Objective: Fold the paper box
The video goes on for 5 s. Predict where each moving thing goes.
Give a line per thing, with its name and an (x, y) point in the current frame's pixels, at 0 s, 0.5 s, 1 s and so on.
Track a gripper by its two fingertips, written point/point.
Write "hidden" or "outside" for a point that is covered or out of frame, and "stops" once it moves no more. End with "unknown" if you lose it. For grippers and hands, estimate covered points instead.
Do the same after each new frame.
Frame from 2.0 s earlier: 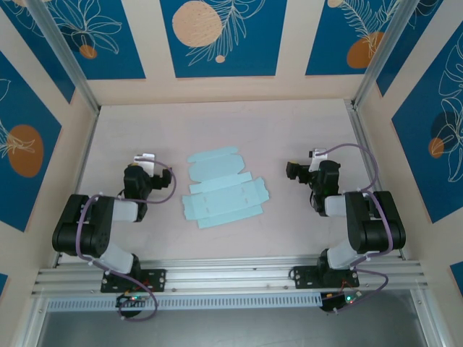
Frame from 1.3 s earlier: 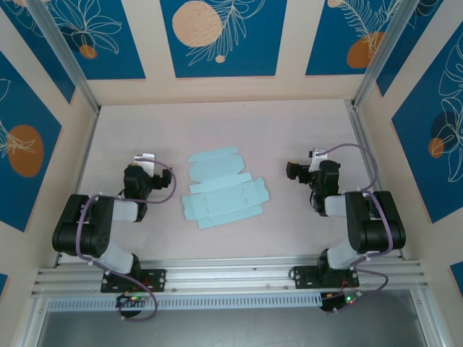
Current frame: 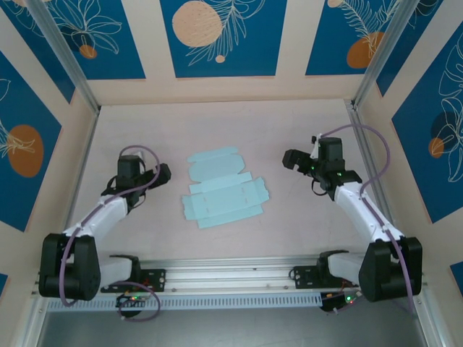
light blue paper box: (224, 188) (224, 188) (224, 188) (223, 188) (224, 186) (231, 183) (231, 183) (231, 183) (233, 184) (235, 185) (234, 178)
robot's left gripper: (142, 179)/(164, 170) (151, 191)/(172, 182) (167, 199)/(186, 192) (173, 203)/(187, 200) (184, 197)/(184, 197) (191, 181)/(191, 181) (184, 172)/(196, 176) (167, 195)/(191, 194) (183, 198)/(198, 196) (196, 189)/(196, 189) (201, 169)/(201, 169)
robot's right gripper: (288, 157)/(311, 163) (263, 162)/(285, 167) (261, 167)/(282, 173) (258, 175)/(278, 181) (257, 174)/(277, 180) (261, 170)/(281, 176) (266, 161)/(285, 168) (266, 161)/(285, 168) (266, 161)/(285, 169) (258, 155)/(275, 162) (262, 158)/(277, 165)

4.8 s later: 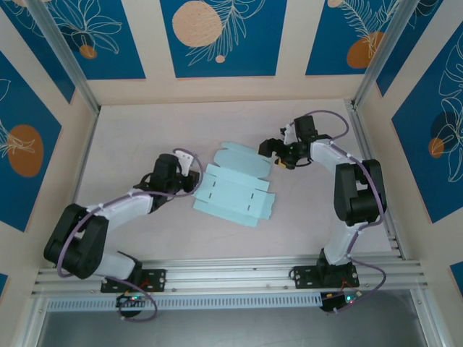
light blue paper box: (236, 185) (232, 167) (229, 153) (230, 155) (231, 157) (228, 170) (228, 175) (228, 175) (227, 174) (224, 166) (221, 158)
robot's left gripper: (198, 175)/(198, 175) (205, 156)/(205, 156) (213, 128)/(213, 128) (220, 131)/(220, 131) (221, 133)/(221, 133) (225, 129)/(225, 129) (208, 118)/(218, 132) (180, 169)/(195, 163) (183, 170)/(198, 164) (200, 168)/(208, 164) (202, 151)/(206, 150)
robot's right gripper: (259, 154)/(275, 161) (261, 151)/(279, 152) (243, 139)/(256, 127) (224, 141)/(232, 128) (225, 142)/(233, 131) (227, 144)/(232, 137) (228, 145)/(232, 142) (244, 157)/(252, 156) (248, 186)/(257, 186) (239, 181)/(248, 182) (237, 173)/(249, 172)

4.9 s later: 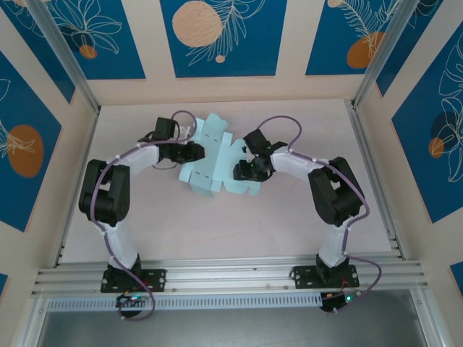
light blue paper box: (221, 158) (221, 155) (224, 161) (224, 161) (224, 160) (222, 155) (221, 153) (221, 153) (223, 156) (227, 160) (231, 162)
robot's left gripper: (202, 157)/(206, 156) (205, 147)/(208, 149) (211, 151)/(213, 153) (212, 147)/(214, 149) (208, 136)/(216, 146) (189, 125)/(197, 138) (193, 118)/(201, 132) (202, 113)/(207, 124) (211, 125)/(211, 125) (218, 133)/(218, 133) (229, 131)/(229, 131)
robot's right gripper: (237, 177)/(248, 178) (239, 134)/(256, 128) (236, 129)/(247, 121) (240, 131)/(240, 131) (244, 133)/(244, 133) (245, 130)/(245, 130) (243, 129)/(244, 129) (243, 129)/(243, 129) (242, 130)/(242, 130) (247, 138)/(253, 135) (256, 144)/(268, 144)

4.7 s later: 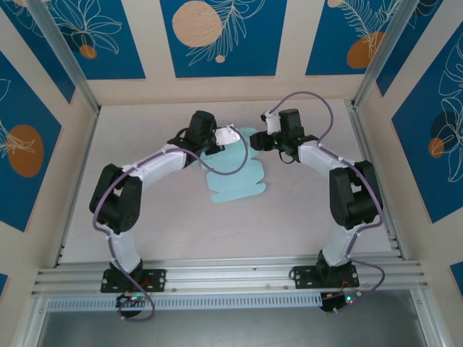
robot's left gripper: (223, 134)/(223, 134) (230, 136)/(230, 136) (231, 139)/(231, 139) stops
robot's right gripper: (251, 139)/(261, 137) (256, 149)/(269, 150) (258, 144)/(270, 148) (266, 140)/(277, 144) (261, 123)/(272, 126) (250, 130)/(261, 133) (247, 130)/(259, 135) (246, 129)/(263, 140) (248, 127)/(263, 140) (255, 130)/(270, 143) (254, 130)/(264, 139)

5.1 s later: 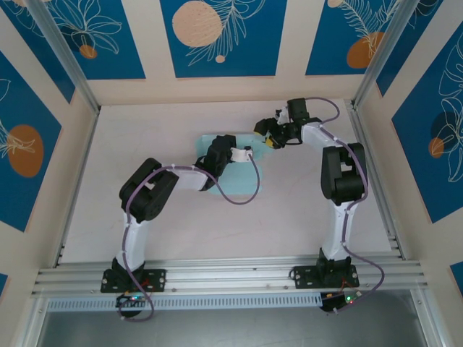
robot's right gripper: (254, 132)/(262, 140) (258, 142)/(265, 148) (253, 138)/(258, 142) (263, 143)/(269, 146) (282, 129)/(285, 132) (266, 145)/(269, 147) (264, 144)/(268, 146) (269, 148)/(277, 150) (267, 141)/(275, 142) (268, 144)/(268, 144) (263, 151)/(266, 151)

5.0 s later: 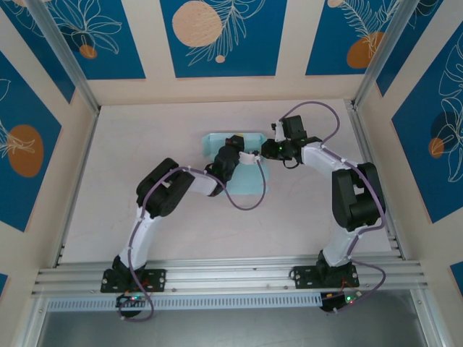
robot's left gripper: (242, 137)/(242, 137) (241, 137)/(241, 137) (241, 137)/(241, 137) (241, 137)/(241, 137) (240, 136)/(240, 136) (239, 136)/(239, 136) (237, 137)/(237, 137) (237, 136)/(237, 136) (239, 133)/(239, 142) (229, 113)/(240, 138) (168, 121)/(192, 121)
robot's right gripper: (263, 151)/(267, 151) (267, 142)/(271, 144) (281, 138)/(285, 140) (272, 139)/(278, 142) (262, 147)/(268, 149) (258, 151)/(265, 153) (253, 153)/(260, 155) (250, 152)/(256, 153) (253, 150)/(254, 150) (258, 149)/(259, 150) (259, 150)/(260, 150)

